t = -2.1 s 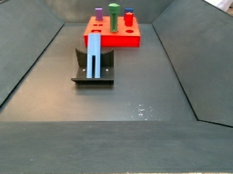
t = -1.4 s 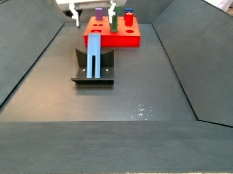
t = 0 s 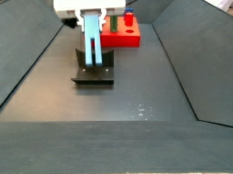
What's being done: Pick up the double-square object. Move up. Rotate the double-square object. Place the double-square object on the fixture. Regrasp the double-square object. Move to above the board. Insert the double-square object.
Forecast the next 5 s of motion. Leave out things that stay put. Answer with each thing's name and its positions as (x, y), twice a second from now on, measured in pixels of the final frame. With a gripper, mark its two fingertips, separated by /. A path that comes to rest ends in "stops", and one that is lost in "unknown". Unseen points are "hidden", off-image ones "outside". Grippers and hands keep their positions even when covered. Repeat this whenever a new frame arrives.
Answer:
light blue double-square peg: (92, 39) (89, 21) (87, 7) hidden hidden hidden hidden hidden hidden (117, 2) (110, 4)
gripper: (87, 33)/(100, 32) (83, 13)/(98, 13) outside outside outside outside outside outside outside outside outside

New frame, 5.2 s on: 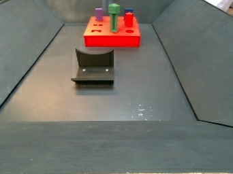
light blue double-square peg: (107, 4) (109, 4) (108, 6) (105, 6) (103, 7) (102, 9) (101, 10) (98, 11) (100, 11) (101, 11) (97, 11)

